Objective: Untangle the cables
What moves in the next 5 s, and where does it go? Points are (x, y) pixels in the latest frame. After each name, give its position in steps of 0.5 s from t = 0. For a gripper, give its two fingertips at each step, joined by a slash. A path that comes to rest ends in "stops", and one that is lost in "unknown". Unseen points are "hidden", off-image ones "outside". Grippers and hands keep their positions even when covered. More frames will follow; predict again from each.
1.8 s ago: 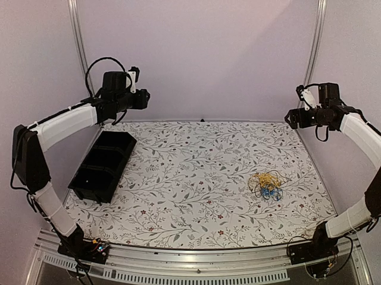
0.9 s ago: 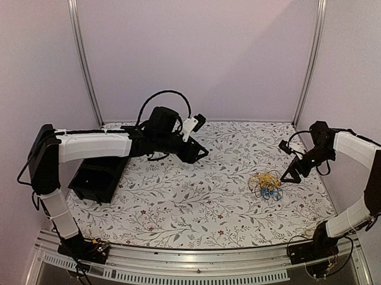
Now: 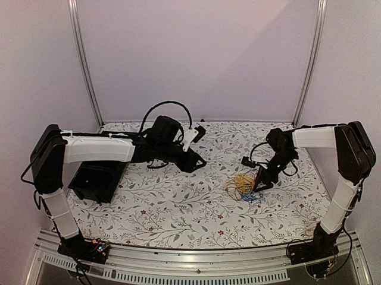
yellow cable bundle: (241, 184) (237, 184) (232, 184) stops
blue cable bundle: (252, 195) (248, 195) (244, 194) stops
thin black cable: (244, 185) (240, 184) (237, 183) (236, 182) (238, 178) (243, 168) (249, 139) (255, 104) (245, 100) (231, 107) (219, 113)
thin black cable: (243, 191) (239, 191) (235, 191) stops
robot's left gripper: (197, 158)/(206, 165) (197, 160)/(205, 167) (199, 161)/(207, 166) (199, 161)/(207, 166) (206, 155)/(214, 160) (239, 155)/(244, 159) (244, 178)/(245, 179) (242, 179)/(243, 180) (239, 157)/(245, 161) (215, 141)/(225, 146) (205, 113)/(219, 120)
robot's right gripper: (254, 191)/(256, 183) (253, 176)/(255, 169) (246, 168)/(249, 163) (240, 173)/(242, 169) (240, 161)/(240, 161) (242, 134)/(243, 134) (246, 88)/(246, 87) (279, 6)/(279, 6) (275, 12)/(275, 12) (256, 28)/(257, 28) (234, 45)/(234, 45)

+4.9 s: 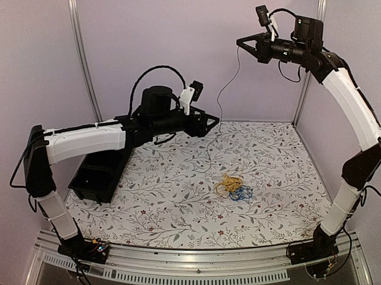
thin black cable: (220, 113) (217, 114) (214, 116) (211, 117) (201, 120) (183, 120) (158, 126) (130, 141) (101, 158) (97, 147) (92, 142)
robot's left gripper: (204, 114)/(218, 121) (213, 122)/(221, 126) (216, 118)/(222, 120) (218, 118)/(219, 118) (209, 120)/(209, 120) (182, 98)/(182, 98) (160, 106)/(160, 106) (117, 114)/(117, 114) (97, 135)/(97, 135) (83, 101)/(83, 101) (83, 122)/(83, 122)
robot's right gripper: (237, 43)/(237, 43) (226, 50)/(226, 50) (226, 49)/(226, 49) (226, 49)/(226, 49) (233, 68)/(233, 68) (229, 132)/(230, 132) (222, 122)/(230, 122) (226, 129)/(234, 129) (227, 131)/(235, 131) stops

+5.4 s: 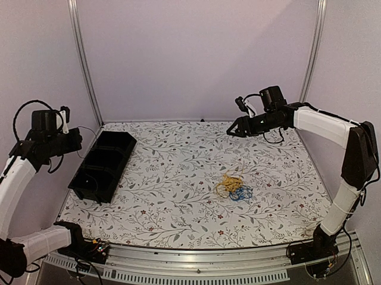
thin black cable: (88, 159) (91, 174) (89, 184) (89, 185) (90, 186) (92, 187) stops
robot's left gripper: (82, 139)/(82, 139) (85, 165)/(85, 165) (83, 181)/(83, 181) (87, 182)/(87, 182) (90, 180)/(90, 180) (84, 174)/(91, 170) (92, 159)/(100, 155) (153, 133)/(160, 133) (193, 160)/(197, 161) (202, 173)/(206, 173) (213, 189)/(215, 189)
robot's right gripper: (227, 133)/(236, 133) (227, 133)/(236, 133) (228, 133)/(236, 133) (229, 137)/(238, 136) (229, 137)/(238, 136) (229, 137)/(238, 136) (230, 137)/(239, 135) (244, 153)/(247, 149) (237, 180)/(239, 171) (231, 186)/(231, 171) (232, 197)/(232, 184)

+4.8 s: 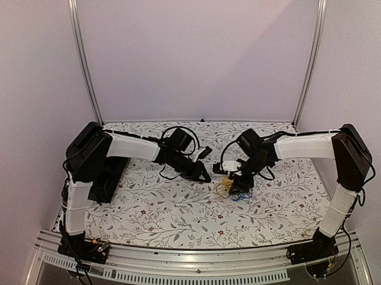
yellow cable bundle: (229, 185) (229, 188) (229, 188) (229, 187) (231, 184) (234, 182) (236, 181) (239, 178) (245, 175) (248, 176) (248, 176)
blue cable bundle: (241, 194) (242, 195) (242, 196) (242, 195) (242, 195) (243, 195) (244, 195) (246, 194) (249, 190) stops
thin black cable: (234, 191) (234, 192) (234, 192) (234, 191) (234, 190) (234, 188) (233, 185) (234, 181) (239, 177) stops
robot's left gripper: (209, 181)/(211, 182) (216, 190)/(218, 190) (215, 189)/(220, 189) (215, 188)/(219, 188) (217, 188)/(222, 188) (222, 183)/(224, 183) (221, 180)/(221, 180) (206, 137)/(206, 137) (192, 135)/(198, 135) (199, 146)/(205, 146) (205, 147)/(210, 146)
robot's right gripper: (230, 193)/(230, 179) (232, 200)/(234, 188) (231, 199)/(233, 188) (230, 196)/(234, 186) (232, 193)/(237, 183) (233, 191)/(240, 182) (234, 194)/(240, 185) (238, 189)/(244, 182) (241, 186)/(249, 178) (238, 156)/(244, 149) (236, 165)/(242, 163)

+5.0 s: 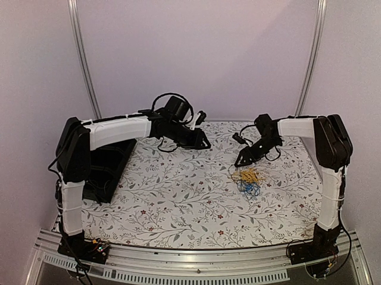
yellow cable bundle: (248, 176) (248, 174) (242, 174) (238, 175) (231, 176) (234, 174) (242, 171) (249, 170) stops
blue cable bundle: (249, 188) (248, 187) (244, 187) (241, 188) (236, 188) (238, 187) (242, 185) (249, 183) stops
thin black cable: (239, 177) (238, 175) (235, 176) (232, 178) (228, 181) (221, 170) (198, 104) (188, 91) (179, 124) (143, 137) (113, 168)
robot's left gripper: (205, 147)/(210, 147) (207, 154)/(214, 154) (224, 163)/(231, 166) (229, 162)/(229, 162) (224, 162)/(224, 162) (215, 161)/(215, 161) (192, 82)/(192, 82) (179, 74)/(179, 74) (171, 108)/(171, 108) (136, 124)/(136, 124) (104, 156)/(104, 156)
robot's right gripper: (236, 166)/(242, 164) (234, 168)/(234, 168) (231, 159)/(231, 159) (232, 164)/(233, 163) (220, 179)/(224, 170) (223, 179)/(226, 176) (230, 175)/(233, 173) (237, 172)/(241, 170) (235, 144)/(241, 138) stops

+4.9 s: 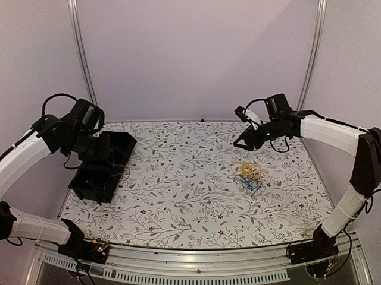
thin black cable: (116, 167) (96, 179) (94, 181) (94, 181) (95, 183) (99, 184) stops
robot's left gripper: (108, 153)/(108, 153) (80, 167)/(80, 167) (79, 169)/(79, 169) (79, 170)/(79, 170) (81, 173)/(81, 173) (88, 181)/(88, 181) (88, 188)/(88, 188) (80, 171)/(88, 169) (103, 139)/(111, 137) (168, 127)/(174, 128) (208, 160)/(214, 162)
robot's right gripper: (234, 145)/(241, 138) (233, 145)/(240, 139) (233, 147)/(240, 140) (234, 151)/(241, 144) (234, 151)/(241, 144) (235, 155)/(242, 148) (235, 155)/(242, 148) (235, 155)/(242, 148) (238, 155)/(245, 147) (259, 151)/(263, 146) (253, 164)/(254, 159)

